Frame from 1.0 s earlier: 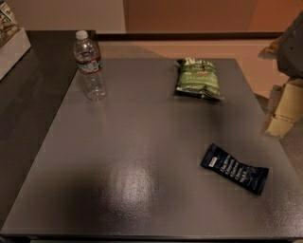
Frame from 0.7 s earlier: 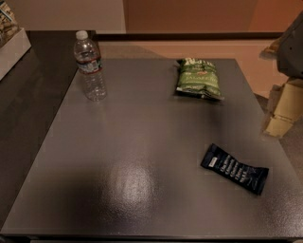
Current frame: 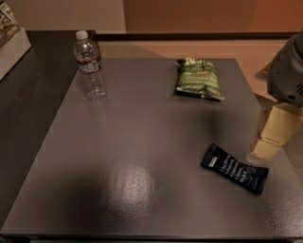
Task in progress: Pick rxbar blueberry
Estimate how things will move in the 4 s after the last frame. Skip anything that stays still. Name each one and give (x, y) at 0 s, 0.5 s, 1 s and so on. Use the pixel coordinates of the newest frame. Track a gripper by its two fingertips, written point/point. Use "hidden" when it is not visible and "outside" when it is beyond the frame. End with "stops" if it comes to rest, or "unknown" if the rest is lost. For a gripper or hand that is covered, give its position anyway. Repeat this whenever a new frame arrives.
dark blue rxbar snack bar: (235, 170) (235, 170) (235, 170) (235, 170) (235, 170) (235, 170) (239, 161) (244, 147) (246, 132)
robot gripper: (256, 160)/(258, 77) (241, 181)/(253, 102) (232, 196)/(249, 121) (228, 203)/(246, 134) (228, 201)/(245, 142) (232, 189)/(242, 156) (238, 174)/(244, 153) (245, 156)/(248, 142) (248, 134)/(249, 126)

